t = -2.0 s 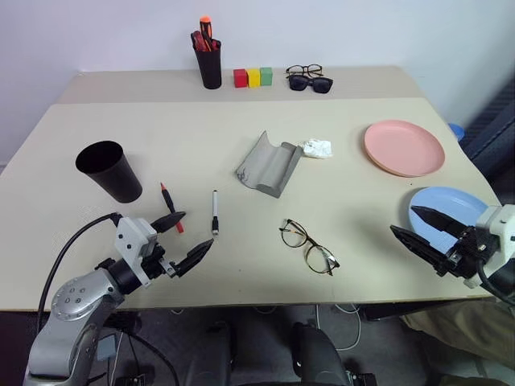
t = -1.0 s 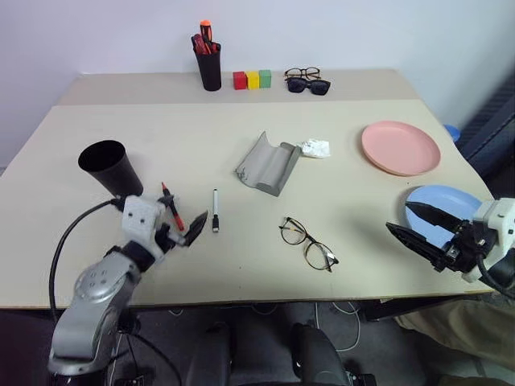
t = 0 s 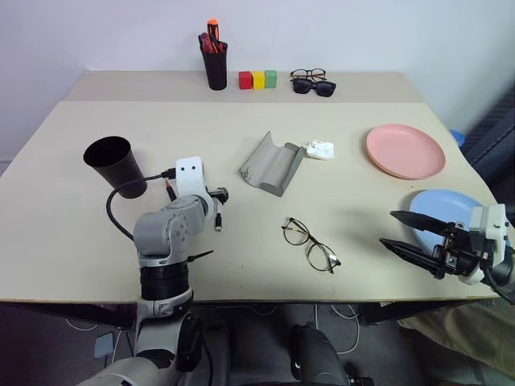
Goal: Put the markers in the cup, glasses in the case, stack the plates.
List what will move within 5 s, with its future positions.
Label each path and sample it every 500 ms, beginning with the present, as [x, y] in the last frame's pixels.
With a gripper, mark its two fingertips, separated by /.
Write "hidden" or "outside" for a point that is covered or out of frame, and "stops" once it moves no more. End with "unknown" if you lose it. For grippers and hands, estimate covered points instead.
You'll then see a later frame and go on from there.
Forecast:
white marker with black cap: [218, 209] [205, 213] hidden hidden hidden hidden hidden hidden [117, 166] stops
red and black marker: [176, 204] [177, 204] [175, 204] [177, 203] [179, 202] [179, 202] [179, 202] [178, 202] [177, 203] [181, 202] [190, 198]
left gripper: [193, 198]/[224, 195] [201, 196]/[207, 196] [171, 147]/[178, 148] [123, 96]/[131, 97] [98, 82]/[106, 83] [103, 80]/[112, 80] [93, 88]/[102, 88] [115, 110]/[136, 112] [143, 135]/[180, 139] [158, 161]/[190, 163] [175, 169]/[196, 170]
right gripper: [390, 212]/[379, 240] [392, 211]/[380, 239] [376, 199]/[365, 225] [365, 192]/[355, 217] [359, 189]/[349, 214] [360, 191]/[349, 216] [356, 188]/[345, 213] [351, 186]/[342, 212] [347, 183]/[338, 209] stops

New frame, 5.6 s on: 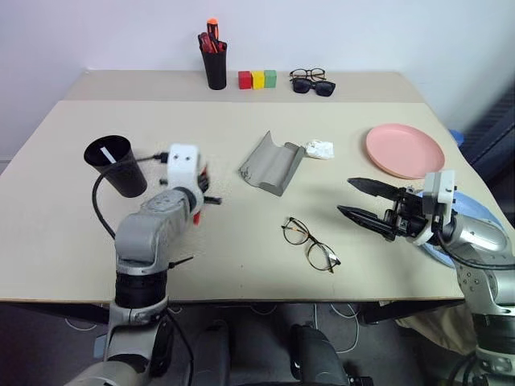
red and black marker: [200, 195] [181, 138] [137, 115] [92, 92] [111, 131] [123, 159] [121, 159] [121, 159] [122, 159] stops
gray glasses case: [273, 166] [270, 166] [270, 166] [270, 166] [272, 166] [272, 166] [276, 164] [284, 162] [266, 180] [244, 202] [228, 232]
left gripper: [196, 178]/[203, 179] [180, 125]/[186, 126] [132, 104]/[138, 104] [84, 82]/[90, 82] [141, 104]/[163, 110] [221, 127]/[253, 137] [266, 152]/[283, 158] [286, 166]/[291, 170] [263, 192]/[267, 195] [238, 220]/[240, 223] [219, 256]/[221, 260]
right gripper: [347, 180]/[337, 207] [330, 167]/[321, 194] [313, 166]/[307, 194] [297, 166]/[292, 195] [306, 167]/[300, 195] [327, 174]/[318, 201] [352, 181]/[339, 207] [370, 184]/[353, 209] [368, 187]/[351, 211] [366, 190]/[348, 213] [364, 187]/[345, 211]

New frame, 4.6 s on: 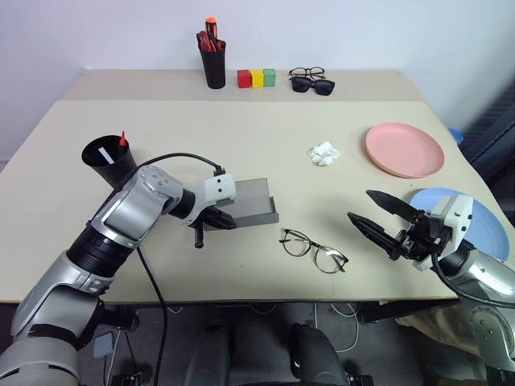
gray glasses case: [241, 205] [233, 231] [263, 217] [270, 210] [269, 207] [269, 204] stops
round tortoiseshell glasses: [314, 251] [315, 251] [324, 249] stops
left gripper: [234, 224]/[237, 227] [224, 254]/[227, 258] [256, 238]/[259, 242] [262, 230]/[265, 234] [260, 226]/[263, 230] [260, 220]/[262, 227] [264, 209]/[266, 225] [266, 199]/[268, 224] [260, 205]/[263, 233] [260, 211]/[263, 240] [260, 213]/[264, 241]
right gripper: [366, 191]/[348, 213] [364, 188]/[345, 211] [367, 189]/[348, 211] [381, 203]/[363, 226] [400, 222]/[381, 245] [413, 233]/[393, 256] [400, 233]/[381, 255] [356, 240]/[344, 259] [331, 240]/[323, 256] [326, 242]/[318, 258] [328, 245]/[322, 258]

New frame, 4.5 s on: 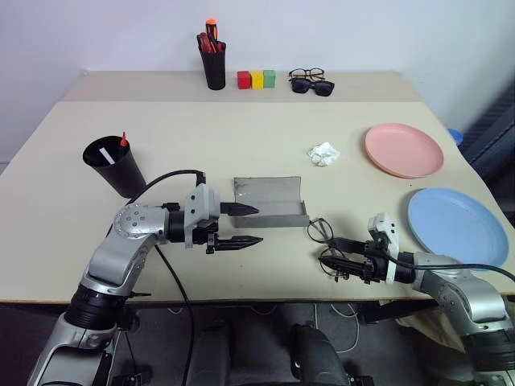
round tortoiseshell glasses: [328, 249] [325, 251] [321, 253] [319, 254] [318, 254] [317, 254] [308, 256] [300, 258] [298, 255] stops
left gripper: [260, 211]/[263, 240] [260, 213]/[264, 241] [259, 214]/[265, 242] [258, 217]/[265, 244] [256, 219]/[264, 247] [256, 219]/[263, 246] [255, 218]/[263, 246] [254, 216]/[263, 243] [252, 211]/[261, 237] [251, 207]/[258, 232] [249, 207]/[257, 232]
right gripper: [326, 242]/[318, 258] [328, 246]/[322, 258] [330, 249]/[326, 258] [330, 252]/[327, 257] [327, 252]/[323, 253] [324, 250]/[321, 251] [322, 248]/[319, 250] [320, 248]/[317, 250] [329, 233]/[317, 250] [339, 216]/[320, 248] [340, 212]/[322, 241]

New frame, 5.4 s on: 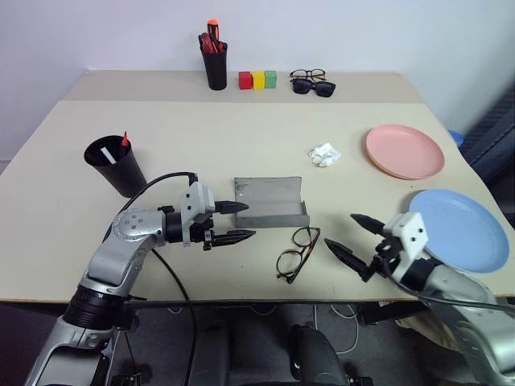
round tortoiseshell glasses: [299, 253] [297, 253] [297, 253] [296, 253] [291, 252] [285, 251] [283, 250] [282, 248] [282, 246] [281, 244] [282, 235]
left gripper: [249, 207]/[257, 232] [253, 209]/[260, 235] [243, 220]/[247, 248] [217, 237]/[214, 267] [218, 238]/[215, 268] [219, 239]/[218, 269] [221, 237]/[220, 267] [222, 234]/[222, 265] [222, 232]/[223, 262] stops
right gripper: [351, 215]/[324, 239] [320, 248]/[307, 252] [305, 251]/[299, 249] [297, 253]/[290, 250] [295, 252]/[289, 249] [295, 251]/[289, 248] [294, 249]/[289, 246] [293, 247]/[289, 243] [293, 246]/[289, 241] [296, 248]/[292, 244] [302, 232]/[299, 228]

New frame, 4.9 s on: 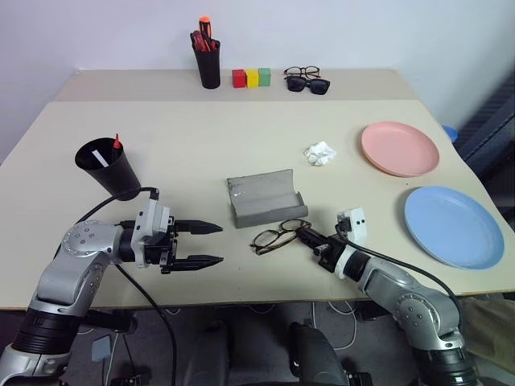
gray glasses case: [266, 199] [265, 197] [265, 193] [265, 192] [264, 192] [259, 191] [258, 191] [259, 191] [257, 189] [248, 179] [246, 179]
round tortoiseshell glasses: [280, 236] [290, 232] [323, 217] [330, 214] [324, 215] [298, 220] [297, 220] [299, 219] [297, 216] [294, 205] [309, 184]
right gripper: [299, 234]/[296, 230] [311, 224]/[308, 221] [354, 210]/[351, 206] [352, 210]/[349, 205] [335, 213]/[331, 208] [307, 221]/[302, 217] [304, 220]/[298, 217] [294, 220]/[287, 216] [293, 216]/[287, 213] [297, 209]/[295, 207] [311, 191]/[308, 188]

